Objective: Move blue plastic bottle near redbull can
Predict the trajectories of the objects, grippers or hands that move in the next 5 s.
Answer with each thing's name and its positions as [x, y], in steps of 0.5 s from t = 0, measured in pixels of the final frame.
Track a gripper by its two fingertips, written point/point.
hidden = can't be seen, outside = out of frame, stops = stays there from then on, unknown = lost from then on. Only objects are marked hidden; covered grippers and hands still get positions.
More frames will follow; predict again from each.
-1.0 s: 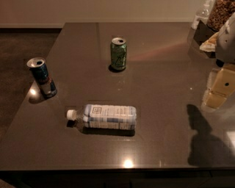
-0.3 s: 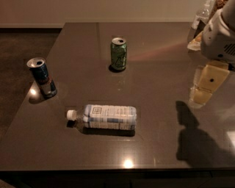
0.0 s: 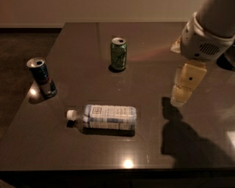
clear plastic bottle with blue and white label: [104, 117] [104, 117] [104, 117] [104, 117] [104, 117] [104, 117] [104, 118] [99, 114] [88, 105] [76, 101] [70, 98]
robot gripper: [177, 105]/[175, 90] [156, 110]/[155, 93] [141, 120]/[140, 101] [130, 130]/[130, 107] [120, 141]/[121, 113] [115, 141]/[117, 114] [112, 130]/[113, 114] [107, 126]/[109, 110] [98, 116]/[99, 102] [87, 110]/[86, 96] [81, 106]/[79, 93]

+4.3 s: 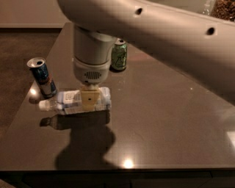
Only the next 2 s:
clear plastic bottle with blue and white label: [78, 102] [72, 99] [66, 96] [62, 94] [64, 91]
robot gripper: [89, 111]/[89, 97] [83, 107]/[81, 94] [77, 103]/[74, 90] [73, 99]/[70, 87] [75, 97]/[72, 85]

